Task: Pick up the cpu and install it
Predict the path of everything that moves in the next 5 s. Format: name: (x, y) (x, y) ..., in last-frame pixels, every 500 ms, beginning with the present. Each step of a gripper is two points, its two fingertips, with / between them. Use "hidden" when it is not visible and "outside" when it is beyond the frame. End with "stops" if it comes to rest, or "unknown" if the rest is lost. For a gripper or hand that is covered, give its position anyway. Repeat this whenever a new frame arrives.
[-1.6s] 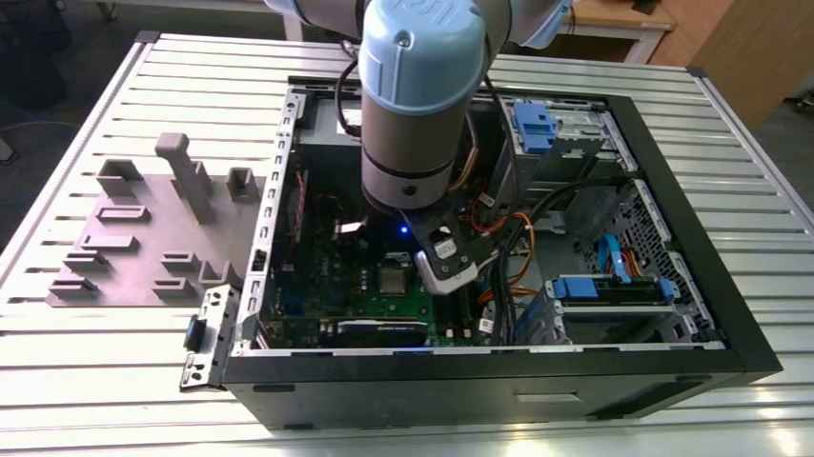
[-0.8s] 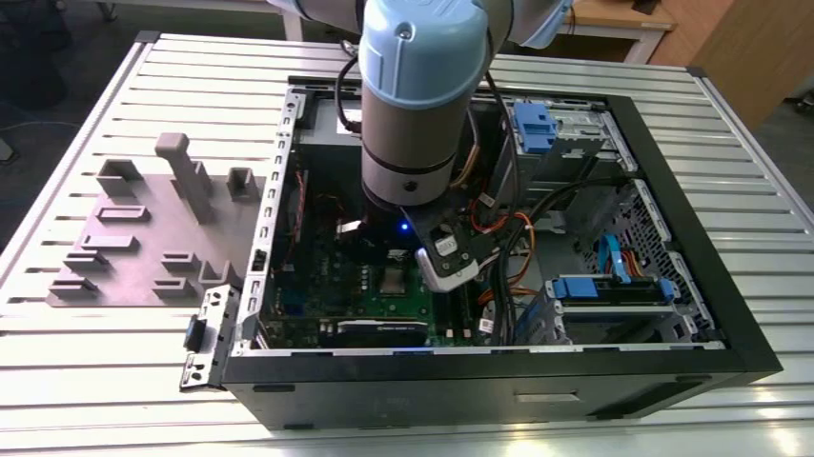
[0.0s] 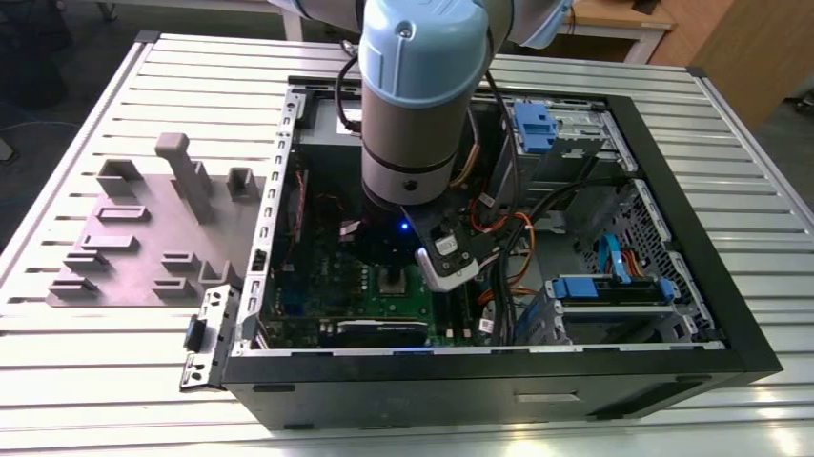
gripper: (399, 279)/(398, 279) (399, 279)/(398, 279) (399, 278)/(398, 278) (399, 278)/(398, 278) (399, 276)/(399, 276) (400, 271)/(399, 271) (400, 269)/(399, 269) (400, 268)/(399, 268) (400, 266)/(400, 266) (401, 263)/(400, 263) (401, 259)/(400, 259)

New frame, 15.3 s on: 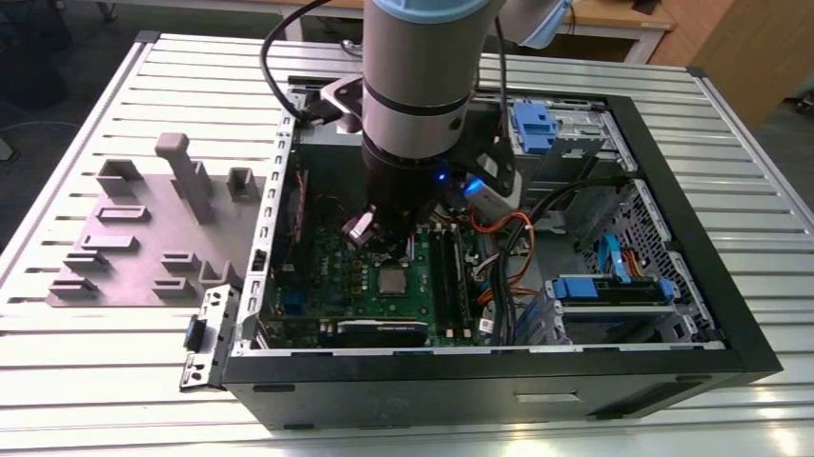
gripper: (399, 256)/(399, 257) (399, 257)/(399, 257) (401, 257)/(401, 257) (406, 257)/(405, 257) (406, 257)/(406, 257) (406, 257)/(406, 257) (407, 257)/(407, 257) (413, 256)/(413, 257) stops

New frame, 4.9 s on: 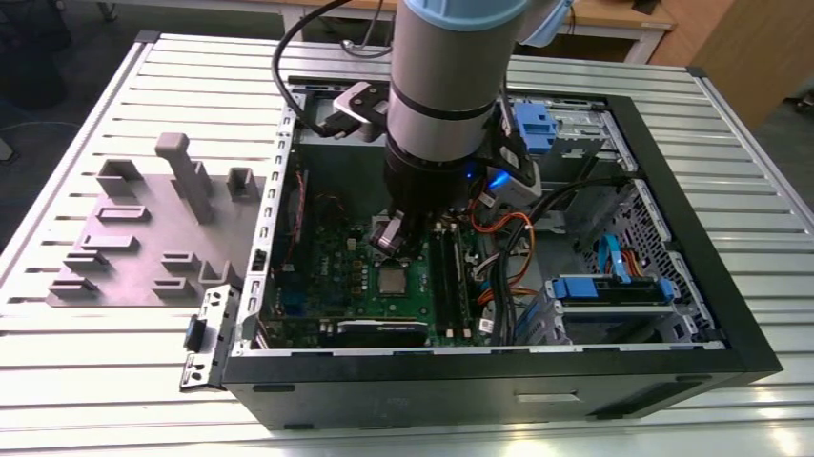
gripper: (415, 256)/(415, 257) (420, 256)/(420, 257) (422, 250)/(422, 250) (422, 248)/(422, 248) (424, 249)/(424, 249) (423, 250)/(423, 250) (427, 250)/(427, 250) stops

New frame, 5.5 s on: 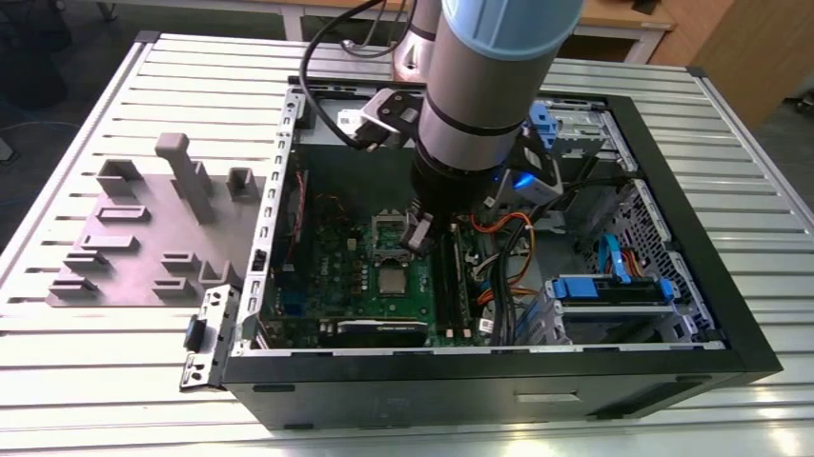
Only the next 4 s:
gripper: (435, 248)/(434, 249) (439, 246)/(439, 247) (439, 240)/(439, 240) (440, 240)/(440, 240) (440, 235)/(440, 236) stops

